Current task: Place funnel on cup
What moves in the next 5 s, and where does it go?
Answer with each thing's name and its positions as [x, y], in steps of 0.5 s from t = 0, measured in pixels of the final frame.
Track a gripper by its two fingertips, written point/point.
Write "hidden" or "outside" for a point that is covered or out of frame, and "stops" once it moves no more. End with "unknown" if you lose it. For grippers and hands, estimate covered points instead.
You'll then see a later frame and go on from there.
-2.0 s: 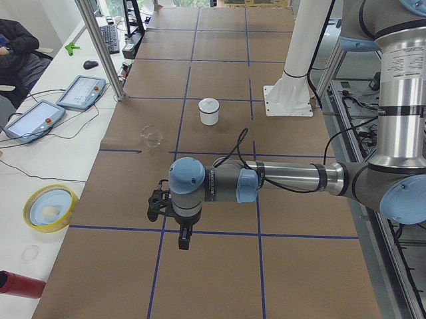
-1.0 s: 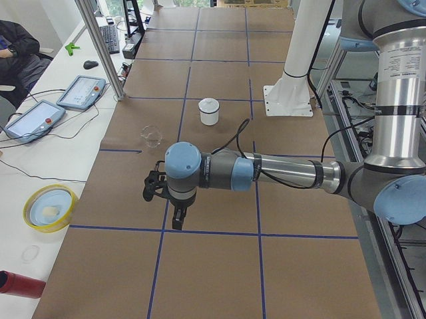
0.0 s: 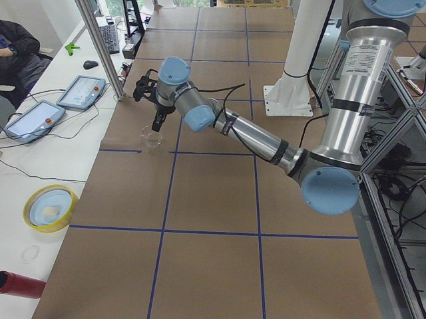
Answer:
robot's left gripper: [155, 131]/[164, 112] [187, 108]/[188, 92] [206, 98]/[203, 86] [210, 103]/[207, 91] [209, 106]/[206, 95] [209, 106]/[206, 95] [209, 107]/[207, 95] [210, 106]/[207, 95] [211, 108]/[208, 98] stops

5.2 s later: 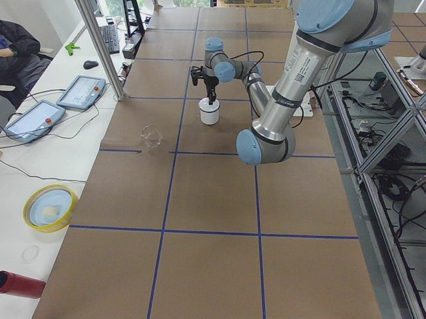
white round lid: [209, 105] [209, 105] [210, 105] [212, 105] [215, 110] [222, 129] [224, 137] stops
robot's left gripper: [212, 105]/[210, 100] [211, 106]/[210, 101] [211, 105]/[210, 100] [211, 98]/[210, 93] [218, 109]/[218, 104] [224, 132]/[224, 126] [225, 139]/[225, 134] [226, 138]/[226, 131] [206, 125]/[205, 110] [185, 119]/[178, 102] [166, 130]/[157, 116]

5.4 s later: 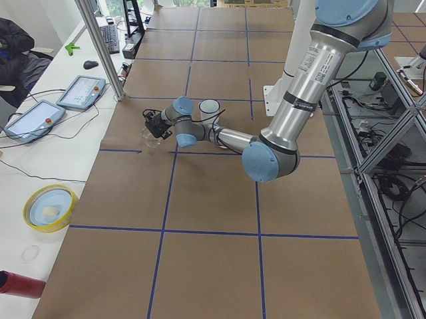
clear glass funnel: [152, 137] [152, 137] [152, 137] [159, 115] [165, 94] [188, 94] [205, 95] [208, 98] [209, 101] stops
robot's left gripper: [158, 137]/[148, 124] [152, 135]/[145, 126] [146, 129]/[146, 128] [142, 106]/[141, 105] [161, 84]/[160, 83] [189, 80]/[189, 79] [203, 88]/[203, 88] [207, 91]/[206, 91] [205, 94]/[205, 94] stops

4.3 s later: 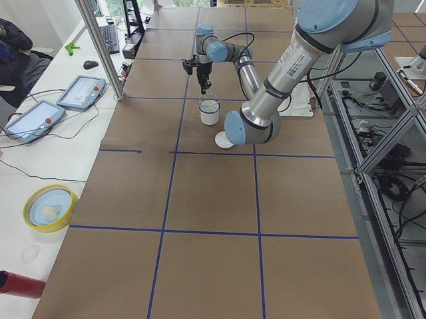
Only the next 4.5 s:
robot's left gripper: [205, 95]/[204, 95] [204, 97]/[204, 97] [205, 98]/[204, 97] [207, 96]/[203, 89] [196, 90]/[194, 79] [166, 123]/[172, 109] [151, 201]/[162, 178] [176, 241]/[181, 214] [181, 245]/[185, 219] [187, 250]/[191, 223]

